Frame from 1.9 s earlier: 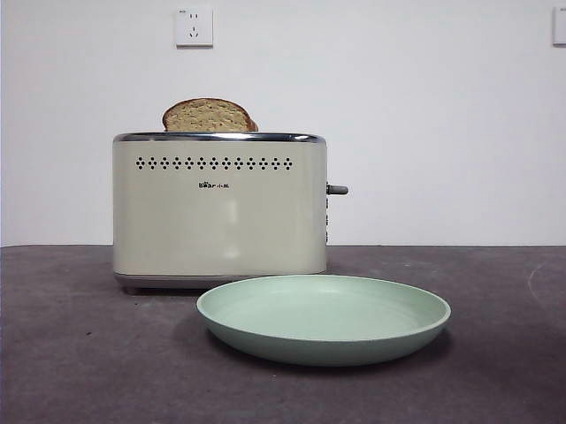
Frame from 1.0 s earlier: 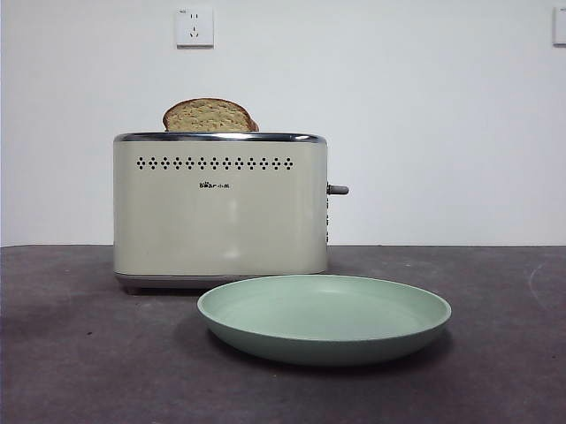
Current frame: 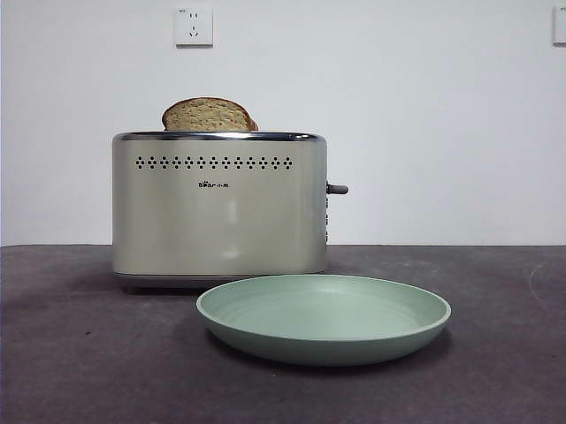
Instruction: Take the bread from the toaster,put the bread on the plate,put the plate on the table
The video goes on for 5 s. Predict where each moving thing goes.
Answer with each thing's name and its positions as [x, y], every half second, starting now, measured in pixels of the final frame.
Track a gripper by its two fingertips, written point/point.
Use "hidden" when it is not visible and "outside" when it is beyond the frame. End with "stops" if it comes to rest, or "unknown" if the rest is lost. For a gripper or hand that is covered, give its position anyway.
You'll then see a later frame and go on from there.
slice of bread: [209, 152] [209, 152] [209, 152] [209, 152] [214, 129] [225, 55] hidden hidden hidden hidden hidden
light green plate: [324, 319] [324, 319] [324, 319] [324, 319] [324, 319] [326, 319] [333, 318] [330, 318] [330, 318] [329, 318] [313, 303]
left gripper: outside [169, 2]/[152, 15] [211, 77]/[188, 86] [210, 119]/[195, 118] [208, 100]/[203, 98] [210, 21]/[205, 19] outside outside outside outside outside
right gripper: outside outside outside outside outside [481, 14]/[509, 32] [489, 65]/[531, 102] [471, 127]/[516, 159] [428, 226]/[476, 252] [409, 290]/[453, 306] [403, 291]/[424, 298]

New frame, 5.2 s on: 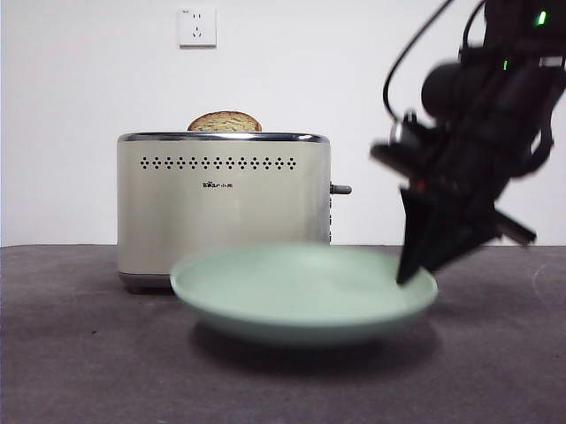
slice of bread: hidden [256, 0] [317, 80] [329, 107] [371, 169] [377, 279] [363, 319] stops
light green plate: [304, 293] [307, 184] [318, 135] [324, 136] [371, 174] [378, 285] [363, 327] stops
left gripper: outside outside [269, 36]/[253, 55] [308, 54]/[253, 99] outside outside outside outside outside outside outside
right gripper: [400, 283]/[409, 287] [406, 186]/[413, 190] [421, 139]/[429, 141] [424, 131]/[432, 136] [465, 157]/[471, 161] [468, 268]/[475, 272] outside outside outside outside outside

